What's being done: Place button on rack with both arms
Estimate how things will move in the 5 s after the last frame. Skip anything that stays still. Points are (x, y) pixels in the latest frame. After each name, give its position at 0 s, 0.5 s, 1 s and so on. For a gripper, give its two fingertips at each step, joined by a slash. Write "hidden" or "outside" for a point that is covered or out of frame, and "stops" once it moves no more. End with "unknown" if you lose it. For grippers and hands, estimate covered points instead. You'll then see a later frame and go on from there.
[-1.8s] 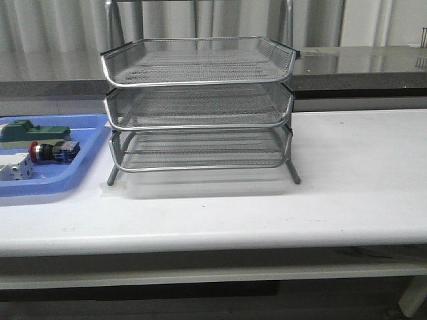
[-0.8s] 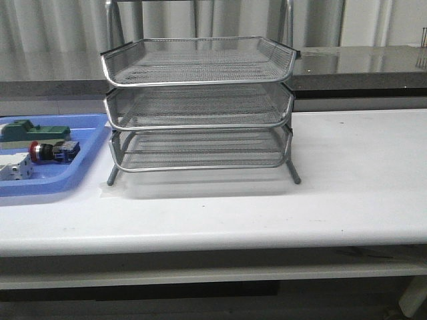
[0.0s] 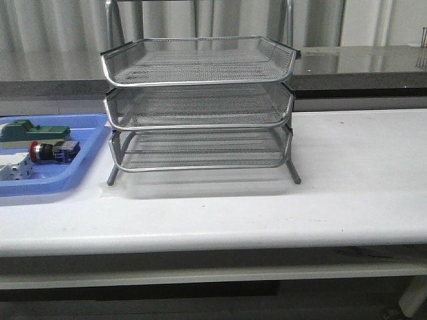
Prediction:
middle silver mesh tray: (199, 107) (199, 107) (199, 107) (199, 107) (199, 107) (199, 107) (199, 107) (199, 107) (198, 106) (197, 113) (196, 122)
robot's right gripper: outside outside outside (412, 43)/outside (324, 71)/(353, 108) (299, 96)/(321, 128) (272, 102)/(293, 133) (270, 113)/(281, 128) (272, 117)/(277, 124) (274, 137)/(278, 144) (281, 164)/(286, 172)

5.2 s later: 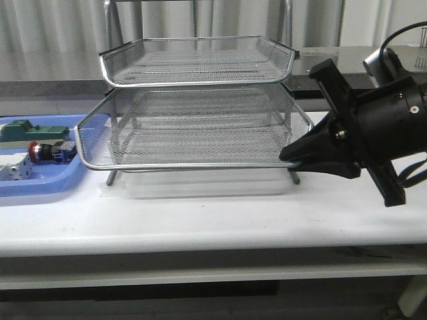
middle silver mesh tray: (195, 127) (196, 134) (197, 137) stops
robot's right gripper: (289, 171)/(295, 179) (300, 185)/(306, 194) (310, 176)/(319, 187) (307, 159)/(337, 192) (330, 144)/(365, 176) outside outside outside outside stops

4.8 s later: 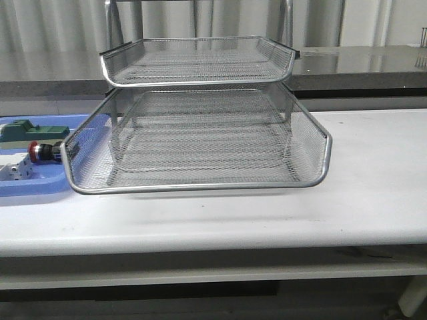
robot's left gripper: outside outside outside outside outside outside outside outside/(13, 85) (31, 110)/(45, 129) (43, 136)/(54, 155) (47, 148)/(57, 168)

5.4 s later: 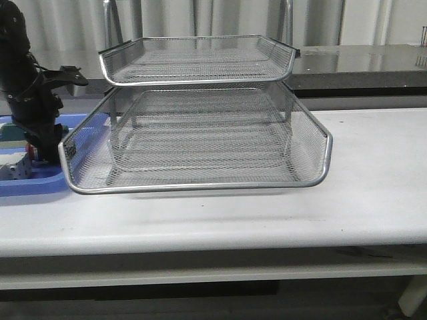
red-capped push button: (51, 150) (45, 124) hidden hidden (134, 7) (194, 67) (202, 97) (202, 118) (202, 133) stops
robot's left gripper: (50, 154)/(55, 163) (42, 126)/(48, 135) (10, 59)/(17, 67) outside (141, 1)/(148, 7) (204, 72)/(211, 80) (204, 115)/(210, 124) (203, 113)/(211, 126) (202, 111)/(212, 124) (138, 10)/(157, 18) outside

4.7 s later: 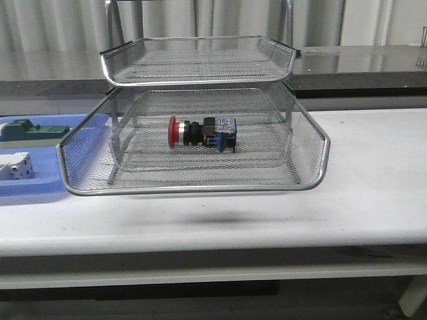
robot's right gripper: outside outside outside outside outside outside outside outside outside (389, 134)/(389, 134) (266, 217)/(266, 217)

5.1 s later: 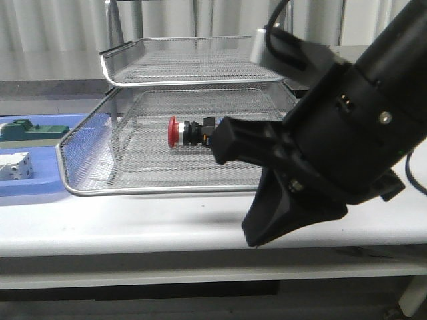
middle silver mesh tray: (195, 140) (197, 137) (198, 124) (198, 111) (198, 106) stops
red-capped push button: (202, 133) (204, 131) (204, 119) (203, 106) stops
robot's right gripper: (254, 232)/(254, 232) (217, 216)/(217, 216) (218, 177)/(218, 177) (229, 146)/(229, 146) (230, 143)/(230, 143) (282, 104)/(282, 104) (417, 35)/(417, 35) outside outside outside outside

